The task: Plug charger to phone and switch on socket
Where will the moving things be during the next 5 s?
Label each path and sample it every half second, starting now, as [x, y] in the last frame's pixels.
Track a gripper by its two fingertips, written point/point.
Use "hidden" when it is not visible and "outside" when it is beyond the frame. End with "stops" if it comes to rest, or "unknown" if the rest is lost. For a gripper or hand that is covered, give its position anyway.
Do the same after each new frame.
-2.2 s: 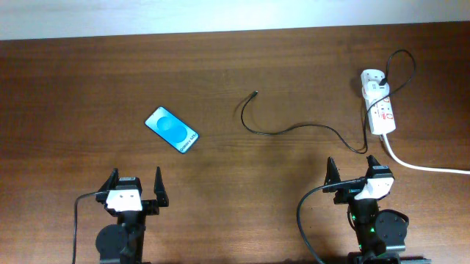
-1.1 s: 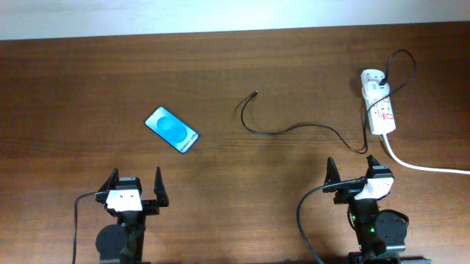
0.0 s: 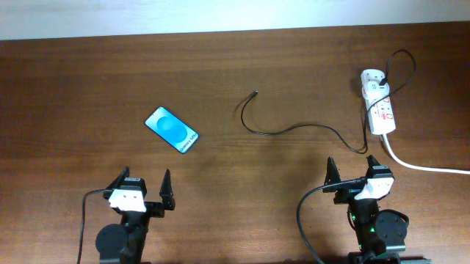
robot's left gripper: [128, 170]/[167, 171] [125, 158]/[164, 159] [150, 115]/[185, 116] [155, 118]/[189, 105] [160, 120]/[192, 106] [157, 137]/[181, 116] [161, 142]/[185, 122] [162, 142]/[186, 122] [163, 146]/[186, 125] [164, 145]/[183, 129] [165, 146]/[184, 131]

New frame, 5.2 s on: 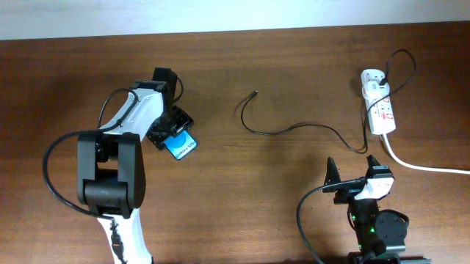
blue-screen smartphone: [172, 135] [173, 130] [173, 125] [171, 119] [180, 110] [201, 106] [230, 99] [249, 89] [255, 93] stops
robot's left gripper: [167, 148]/[186, 133] [171, 150]/[192, 136] [170, 138]/[192, 125] [163, 127]/[187, 113] [169, 123]/[194, 108] [189, 120]/[212, 104] [224, 110]/[241, 93] [247, 102]/[255, 81] [252, 107]/[261, 82] stops
robot's right gripper: [330, 159]/[367, 157] [330, 159]/[367, 157] [330, 159]/[367, 157] [330, 159]/[367, 157] [330, 159]/[367, 157] [330, 159]/[367, 157] [330, 159]/[367, 157] [330, 158]/[365, 158] [303, 175]/[319, 167] [305, 176]/[329, 169] [273, 138]/[302, 130]

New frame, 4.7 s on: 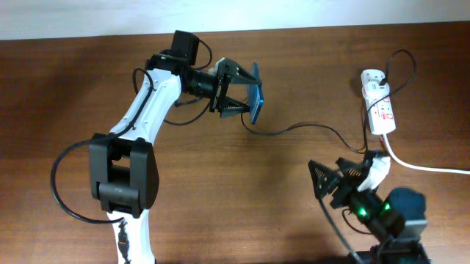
blue-screen smartphone: [255, 93] [256, 90] [256, 90] [255, 90] [254, 90] [253, 90] [255, 92] [262, 97] [250, 105] [229, 114] [235, 116]
robot's left gripper: [252, 106]/[261, 82] [253, 103]/[261, 80] [253, 103]/[261, 80] [253, 103]/[261, 80] [253, 103]/[261, 80] [253, 103]/[261, 79] [252, 106]/[262, 76] [188, 97]/[195, 70] [75, 125]/[108, 122] [82, 157]/[124, 154] [178, 126]/[188, 114]
robot's right gripper: [311, 161]/[338, 159] [252, 128]/[279, 114] [244, 106]/[278, 102] [238, 92]/[265, 89] [246, 92]/[257, 91] [252, 91]/[256, 91] [252, 92]/[254, 92] [282, 101]/[283, 101] [235, 108]/[235, 108] [249, 108]/[249, 108] [239, 116]/[239, 117]

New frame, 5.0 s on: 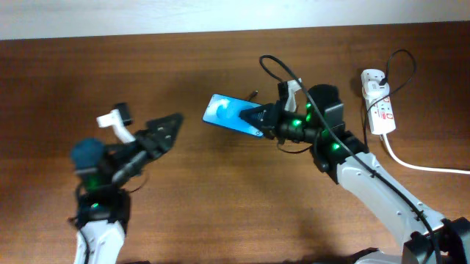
blue-screen smartphone: [236, 116] [227, 118] [215, 132] [213, 136] [214, 138] [216, 149] [220, 157] stops
robot's left gripper: [171, 125]/[182, 115] [212, 130]/[209, 107] [218, 128]/[215, 115] [215, 132]/[214, 126] [215, 128]/[215, 127] [215, 145]/[215, 144] [220, 151]/[221, 150] stops
robot's right gripper: [241, 116]/[241, 116] [232, 116]/[232, 116] [216, 131]/[216, 131] [216, 138]/[216, 138] [218, 135]/[219, 138] [221, 127]/[239, 141] [253, 118]/[284, 130] [254, 122]/[287, 128] [260, 98]/[292, 107] [248, 91]/[267, 102] [242, 104]/[252, 110]

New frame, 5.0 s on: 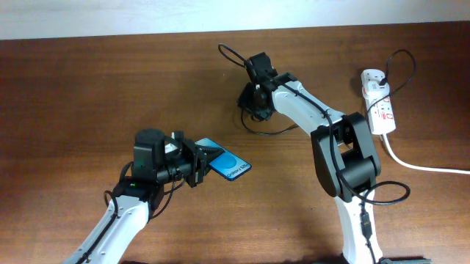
blue-screen smartphone: [222, 159] [222, 159] [222, 160] [223, 163] [214, 150] [213, 146] [206, 137] [201, 131] stops
black charger cable: [336, 117] [337, 118] [337, 118] [338, 119] [340, 121] [342, 122] [350, 124] [332, 135] [326, 137] stops
robot's left gripper: [222, 153]/[222, 152] [222, 153]/[222, 152] [223, 153]/[223, 152] [231, 154]/[231, 153] [219, 140]/[219, 139] [222, 139]/[222, 138] [221, 135]/[221, 134] [207, 119]/[207, 119] stops
robot's right gripper: [242, 105]/[251, 110] [242, 98]/[248, 102] [248, 106]/[249, 106] [252, 112]/[252, 112] [254, 117]/[254, 117] [262, 121]/[262, 121] [292, 136]/[292, 136] [247, 179]/[247, 179] [232, 183]/[232, 183] [234, 185]/[235, 185] [228, 172]/[228, 172]

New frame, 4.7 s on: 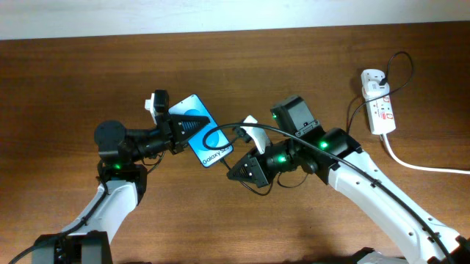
blue-screen smartphone: [201, 131] [201, 131] [201, 130] [200, 130] [200, 129] [200, 129] [198, 128] [195, 124] [193, 121] [190, 116] [189, 115]
robot's left gripper: [208, 121]/[208, 120] [208, 121]/[208, 120] [208, 121]/[208, 120] [207, 118]/[207, 118] [207, 117]/[206, 117] [207, 119]/[207, 119] [207, 120]/[207, 119] [202, 113]/[201, 112] [200, 111]/[200, 110] [197, 106]/[197, 105] [197, 104]/[197, 104]
robot's right gripper: [230, 176]/[230, 176] [228, 171]/[228, 171] [238, 176]/[238, 176] [239, 182]/[239, 182] [232, 185]/[232, 184] [231, 184]/[232, 184] [232, 183]/[232, 183] [226, 173]/[227, 173] [227, 170]/[227, 170] [228, 158]/[228, 158] [228, 158]/[228, 158]

